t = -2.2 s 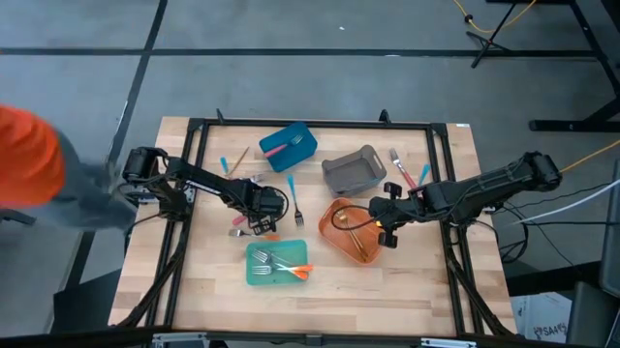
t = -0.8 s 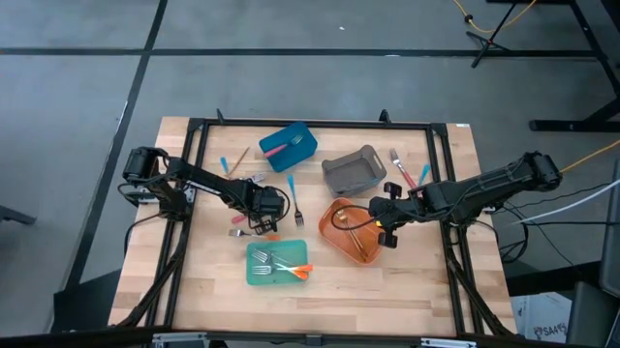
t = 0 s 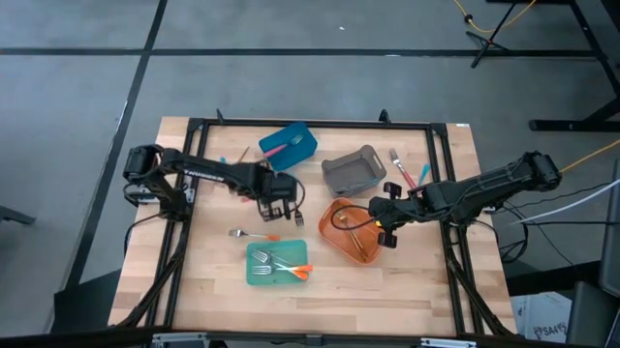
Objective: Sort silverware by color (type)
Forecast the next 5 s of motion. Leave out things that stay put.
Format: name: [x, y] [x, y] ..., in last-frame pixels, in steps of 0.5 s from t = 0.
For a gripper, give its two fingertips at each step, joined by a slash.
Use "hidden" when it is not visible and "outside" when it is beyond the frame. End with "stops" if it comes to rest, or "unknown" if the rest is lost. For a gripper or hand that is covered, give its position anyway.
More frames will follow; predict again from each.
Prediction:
pink-handled fork: [260, 193] [272, 159] [282, 145] [283, 143] [284, 144] [285, 145] stops
robot's left gripper: [273, 189]/[273, 191] [287, 144]/[288, 146] [285, 137]/[286, 138] [286, 142]/[286, 143] [287, 144]/[287, 145] [287, 144]/[287, 146] [287, 142]/[287, 147] [287, 142]/[287, 147] [286, 147]/[286, 152] [274, 165]/[275, 170] [268, 202]/[268, 207]

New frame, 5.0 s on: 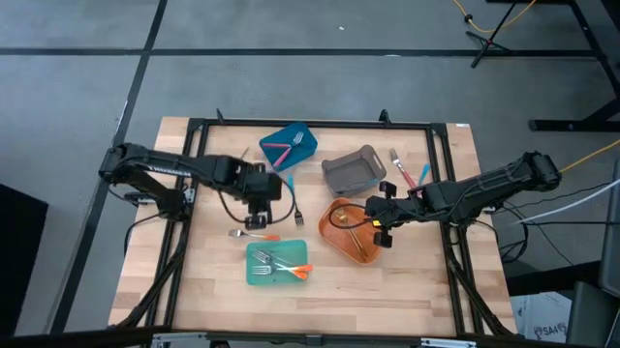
robot's left gripper: [269, 200]/[269, 205] [256, 222]/[256, 227] [251, 227]/[251, 232] [247, 228]/[246, 232] [253, 228]/[253, 233] [250, 232]/[249, 237] [247, 233]/[246, 238] [242, 232]/[242, 237] [242, 232]/[242, 236] [242, 234]/[242, 234] [247, 231]/[247, 232]

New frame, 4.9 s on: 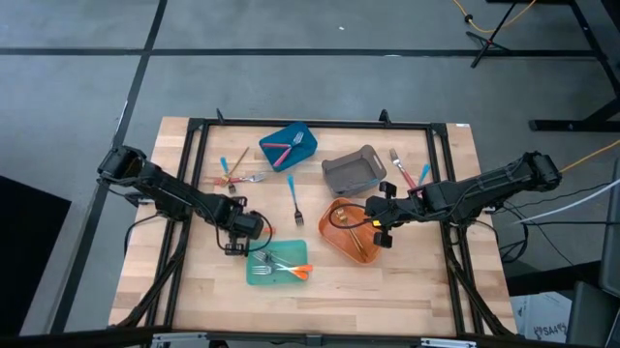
orange-handled fork: [250, 229] [259, 224] [278, 219] [291, 240] [285, 255] [280, 270] stops
robot's left gripper: [245, 231]/[245, 231] [254, 227]/[254, 227] [273, 222]/[273, 223] [285, 242]/[285, 242] [278, 262]/[278, 262] [276, 266]/[275, 267] stops

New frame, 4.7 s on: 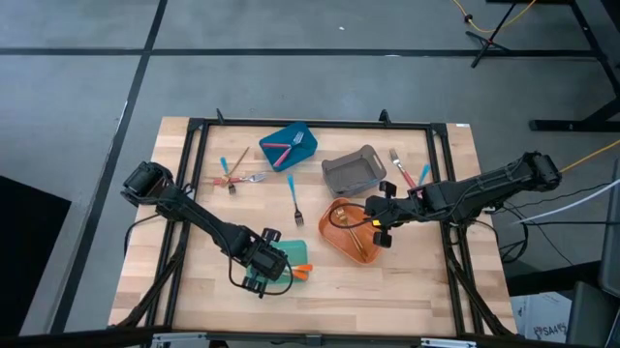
robot's left gripper: [275, 263]/[272, 268] [274, 263]/[272, 268] [280, 247]/[278, 253] [287, 215]/[288, 221] [298, 196]/[300, 202] [306, 183]/[306, 188] [309, 189]/[307, 194] [300, 198]/[297, 202] [299, 204]/[296, 207] stops

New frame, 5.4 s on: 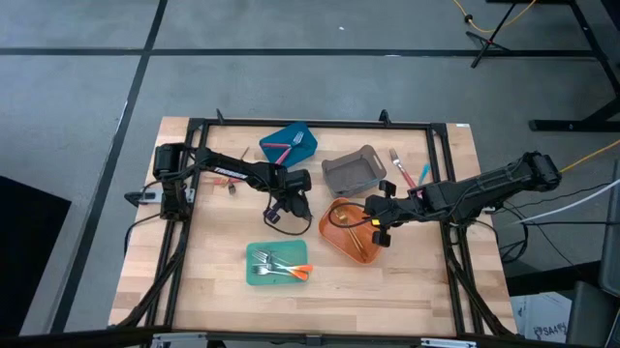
blue-handled fork: [294, 202] [292, 203] [294, 201] [308, 186] [328, 170] [339, 161] [341, 163] stops
robot's left gripper: [296, 208]/[296, 208] [300, 207]/[300, 208] [303, 202]/[303, 203] [317, 183]/[317, 184] [338, 165]/[338, 165] [344, 156]/[344, 157] stops
robot's right gripper: [363, 218]/[364, 213] [363, 218]/[364, 213] [367, 216]/[368, 211] [368, 200]/[369, 196] [357, 191]/[359, 186] [349, 176]/[352, 172] [336, 176]/[339, 172] [339, 171]/[342, 167] [335, 161]/[338, 158] stops

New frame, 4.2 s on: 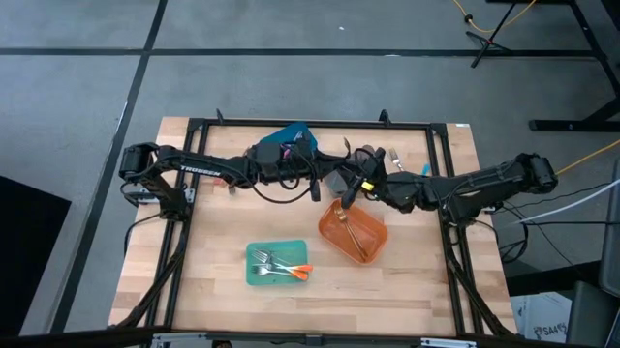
robot's left gripper: [345, 161]/[345, 162] [345, 159]/[345, 160] [344, 157]/[345, 161] [339, 157]/[340, 161] [330, 164]/[331, 168] [326, 170]/[327, 174] [324, 176]/[325, 180] stops
robot's right gripper: [334, 162]/[337, 158] [335, 161]/[336, 160] [337, 159]/[337, 159] [348, 157]/[348, 157] [358, 157]/[358, 157] [354, 160]/[354, 160] [358, 167]/[358, 167] [356, 174]/[356, 174] stops

